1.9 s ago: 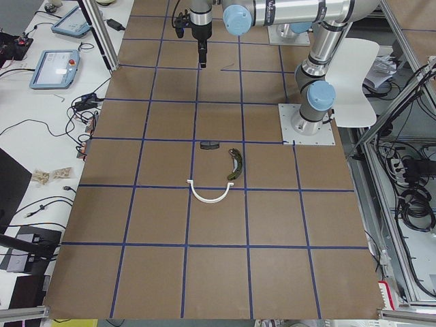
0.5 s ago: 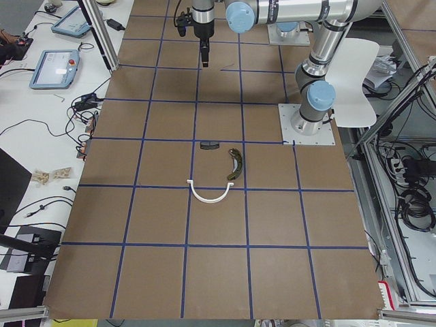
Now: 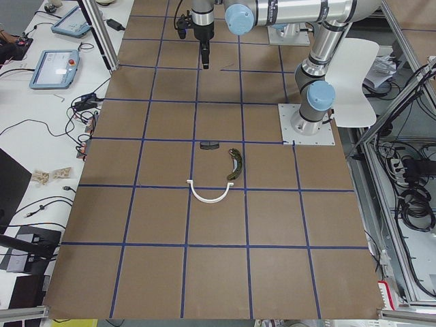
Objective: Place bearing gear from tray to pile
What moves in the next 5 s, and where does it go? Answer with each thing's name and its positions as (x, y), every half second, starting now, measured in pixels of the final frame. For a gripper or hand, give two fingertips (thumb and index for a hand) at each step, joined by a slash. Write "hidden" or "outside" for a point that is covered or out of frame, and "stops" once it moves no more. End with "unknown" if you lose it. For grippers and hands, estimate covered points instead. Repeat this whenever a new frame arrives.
robot's right gripper: outside outside outside outside outside outside outside outside outside outside (203, 39)/(203, 37)

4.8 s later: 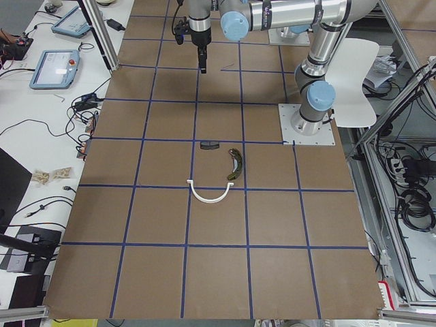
small black bearing gear: hidden (215, 68) (215, 70) (215, 73) (215, 77) (215, 77) (215, 77) (215, 79) (214, 81) (208, 82) (201, 83)
robot's left gripper: (204, 74)/(204, 60) (204, 73)/(204, 59) (204, 72)/(204, 58) (205, 71)/(205, 57) (208, 69)/(209, 56) (211, 75)/(212, 63) (214, 78)/(216, 67) (215, 81)/(217, 70) (214, 83)/(216, 72) (215, 82)/(216, 77) (211, 78)/(211, 75)
robot's right gripper: (198, 20)/(198, 18) (210, 59)/(210, 56) (214, 75)/(214, 71) (202, 58)/(202, 49) (192, 19)/(192, 10) outside outside stops

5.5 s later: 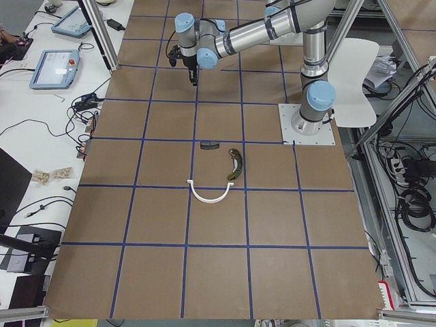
small black bearing gear: (195, 84) (198, 111) (202, 137) (206, 147) (210, 158) (212, 160) stops
small black bearing gear: hidden hidden hidden hidden hidden (202, 23) hidden hidden hidden (214, 76) (214, 76)
robot's left gripper: (196, 86)/(196, 83) (194, 113)/(193, 110) (204, 138)/(203, 134) (210, 152)/(209, 148) (212, 158)/(212, 154) (214, 160)/(214, 156) (213, 164)/(213, 149) (205, 144)/(205, 127) (202, 115)/(203, 100) (204, 91)/(203, 77) (208, 78)/(209, 65)
robot's right gripper: outside outside outside outside outside (200, 7)/(200, 4) (205, 43)/(206, 40) (213, 69)/(213, 67) (208, 67)/(208, 61) (195, 27)/(195, 17) outside

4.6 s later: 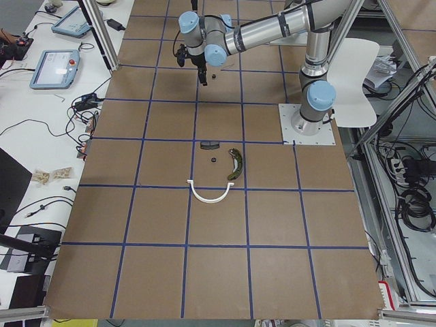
small black bearing gear: (214, 76) (214, 76) (214, 77) (214, 78) (214, 78) (213, 79) (205, 84) (204, 108) (206, 140) (208, 159) (211, 164)
hand on the left: outside outside outside outside outside (399, 177)/(394, 176) (370, 158)/(364, 159) (364, 143)/(358, 144) (367, 129)/(361, 130) (369, 130)/(365, 133) (363, 151)/(361, 157)
hand on the right: outside outside outside outside outside outside (417, 226)/(420, 235) (411, 191)/(413, 201) (403, 144)/(405, 153) (387, 136)/(390, 143) (365, 151)/(369, 158)
robot's left gripper: (205, 86)/(205, 72) (209, 78)/(210, 65) (212, 80)/(213, 68) (214, 82)/(215, 71) (215, 83)/(216, 74) (215, 80)/(215, 77) (207, 83)/(208, 80) (198, 105)/(199, 102) (206, 143)/(206, 138) (214, 161)/(214, 156) (213, 165)/(214, 161)
robot's right gripper: (195, 15)/(194, 5) outside outside outside outside outside outside outside outside outside outside

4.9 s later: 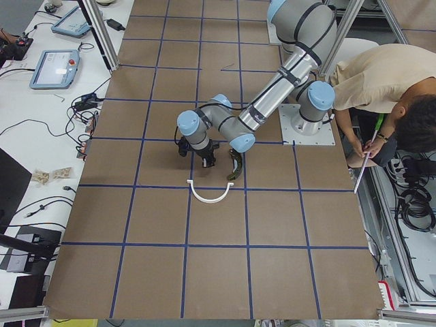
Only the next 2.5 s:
robot's left gripper: (213, 165)/(214, 161) (215, 165)/(215, 161) (215, 167)/(216, 156) (204, 150)/(207, 134) (197, 100)/(201, 84) (210, 61)/(213, 48)

